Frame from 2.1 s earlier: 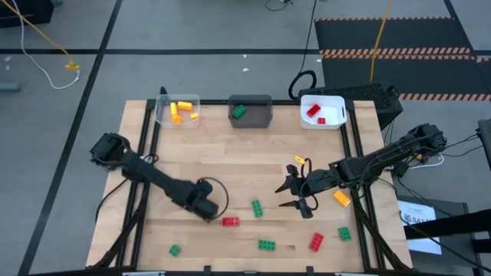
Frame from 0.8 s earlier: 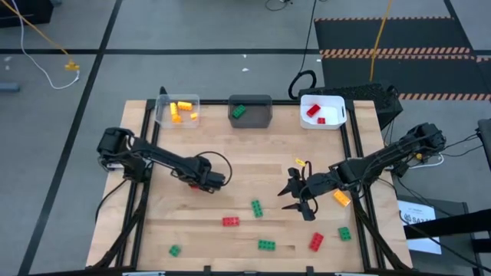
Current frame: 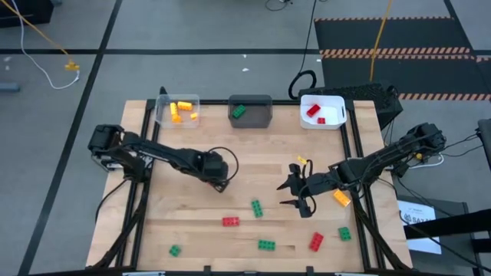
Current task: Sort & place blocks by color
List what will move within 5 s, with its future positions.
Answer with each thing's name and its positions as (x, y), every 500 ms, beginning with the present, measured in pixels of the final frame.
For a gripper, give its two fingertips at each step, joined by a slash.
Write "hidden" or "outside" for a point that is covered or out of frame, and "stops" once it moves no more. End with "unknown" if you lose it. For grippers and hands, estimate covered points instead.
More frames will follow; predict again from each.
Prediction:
red brick: hidden (251, 169) (255, 156) (254, 163) (253, 170) (252, 176) (252, 176) (252, 176) (252, 176) (270, 141) (301, 110)
robot's left gripper: (214, 175)/(218, 179) (253, 165)/(255, 172) (258, 152)/(259, 160) (249, 167)/(247, 175) (247, 167)/(245, 175) (253, 173)/(251, 181) (255, 172)/(252, 180) (255, 172)/(253, 180) (257, 164)/(254, 176) (254, 142)/(255, 156) (253, 142)/(254, 156)
robot's right gripper: (279, 202)/(277, 189) (276, 192)/(274, 179) (270, 169)/(273, 156) (261, 179)/(260, 168) (254, 175)/(253, 166) (254, 177)/(253, 169) (253, 179)/(252, 173) (253, 177)/(252, 175) (255, 179)/(254, 176) (268, 147)/(269, 144) (299, 109)/(301, 106)

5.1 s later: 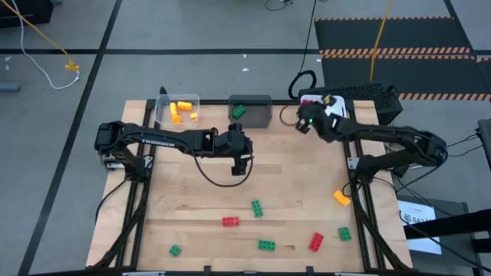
red brick: (308, 103) (313, 112) (314, 111) (318, 110) (326, 109) stops
red brick: (230, 222) (230, 222) (230, 222) (230, 222) (230, 222) (230, 222) (230, 222) (230, 222) hidden hidden (254, 200)
robot's left gripper: (253, 142)/(254, 156) (253, 142)/(254, 156) (253, 142)/(254, 156) (254, 142)/(257, 155) (254, 142)/(257, 155) (243, 164)/(244, 178) (235, 188)/(235, 203) (228, 218)/(227, 232) (229, 216)/(228, 230) (233, 210)/(233, 217) (249, 200)/(249, 207)
robot's right gripper: (307, 105)/(309, 102) (319, 104)/(322, 102) (322, 108)/(328, 104) (316, 110)/(326, 103) (294, 120)/(302, 110) (278, 168)/(279, 155) (284, 204)/(282, 191) (285, 207)/(284, 193) (286, 206)/(285, 192) (285, 203)/(284, 190) (274, 206)/(270, 194)

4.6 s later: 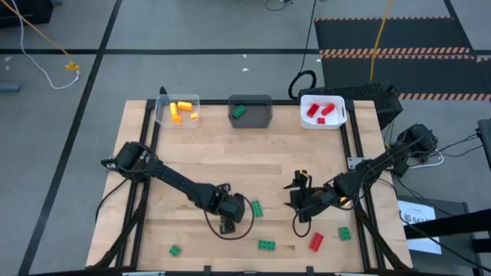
red brick: hidden (254, 200) (257, 201) (256, 201) (255, 192) (278, 138) (308, 106) (313, 111) (311, 111) hidden (321, 113)
robot's left gripper: (234, 208)/(235, 215) (253, 199)/(253, 206) (257, 198)/(256, 205) (255, 199)/(255, 206) (250, 185)/(250, 195) (241, 154)/(243, 166) (245, 162)/(247, 175) (253, 176)/(253, 188) (255, 198)/(249, 210) (259, 198)/(252, 209) (263, 202)/(256, 210)
robot's right gripper: (284, 202)/(283, 189) (272, 205)/(268, 194) (260, 205)/(256, 196) (258, 199)/(257, 196) (259, 192)/(258, 189) (281, 140)/(282, 136) (313, 109)/(315, 106) (320, 109)/(324, 105) (305, 121)/(313, 113) (284, 143)/(288, 132) (277, 153)/(281, 142)

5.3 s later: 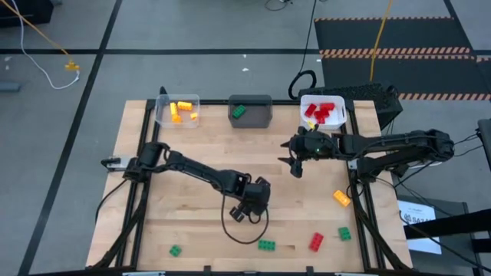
robot's left gripper: (261, 201)/(254, 209) (254, 199)/(247, 206) (254, 202)/(247, 209) (241, 194)/(241, 195) (244, 187)/(242, 191) (247, 183)/(243, 195) (247, 181)/(243, 194) (240, 178)/(239, 184) (250, 150)/(250, 157) (259, 175)/(258, 182) (259, 176)/(258, 184)
robot's right gripper: (278, 158)/(280, 146) (279, 160)/(282, 148) (280, 160)/(282, 148) (280, 161)/(282, 149) (280, 162)/(282, 150) (280, 162)/(282, 150) (280, 162)/(282, 151) (279, 167)/(280, 154) (276, 167)/(277, 154) (267, 184)/(263, 175) (264, 181)/(261, 174)

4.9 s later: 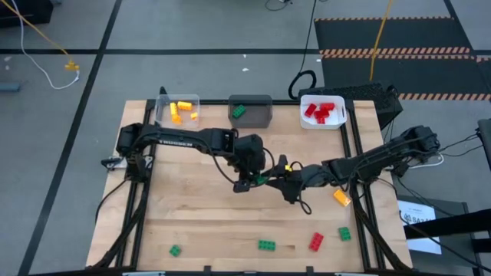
green brick: (259, 179) (261, 180) (263, 163) (265, 126) (258, 111) (256, 109) (257, 109) (259, 111) (261, 113) stops
robot's left gripper: (258, 176)/(257, 183) (262, 176)/(260, 184) (244, 143)/(244, 154) (248, 163)/(247, 174) (259, 186)/(257, 198) (261, 203)/(258, 214) (262, 206)/(259, 217) (261, 210)/(258, 221) (266, 234)/(262, 246) (271, 244)/(267, 257) (265, 241)/(262, 252)
robot's right gripper: (264, 181)/(261, 173) (263, 179)/(262, 176) (266, 169)/(265, 166) (266, 124)/(266, 120) (260, 115)/(260, 112) (256, 111)/(257, 107) (258, 111)/(260, 101) (261, 105)/(264, 94) (283, 118)/(288, 106) (285, 152)/(286, 139) (287, 152)/(288, 139)

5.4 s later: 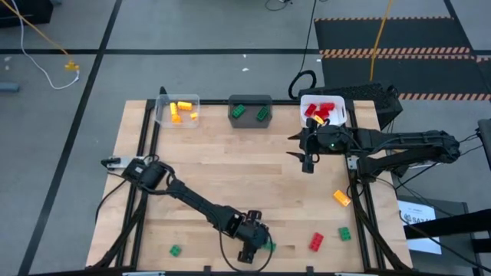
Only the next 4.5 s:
green brick: (268, 245) (269, 244) (269, 242) (267, 224) (265, 179) (270, 172) (271, 170) (273, 156) (269, 128) (261, 110)
robot's left gripper: (263, 237)/(260, 249) (265, 236)/(263, 248) (267, 237)/(265, 244) (262, 220)/(261, 228) (257, 177)/(258, 185) (266, 169)/(266, 176) (266, 170)/(267, 178) (240, 148)/(243, 159) (233, 156)/(236, 168) (242, 164)/(245, 176)
robot's right gripper: (287, 152)/(288, 139) (287, 152)/(288, 139) (287, 152)/(289, 140) (288, 153)/(289, 140) (287, 171)/(284, 159) (278, 176)/(274, 166) (272, 170)/(271, 166) (274, 159)/(273, 155) (270, 129)/(271, 124) (260, 111)/(261, 107)

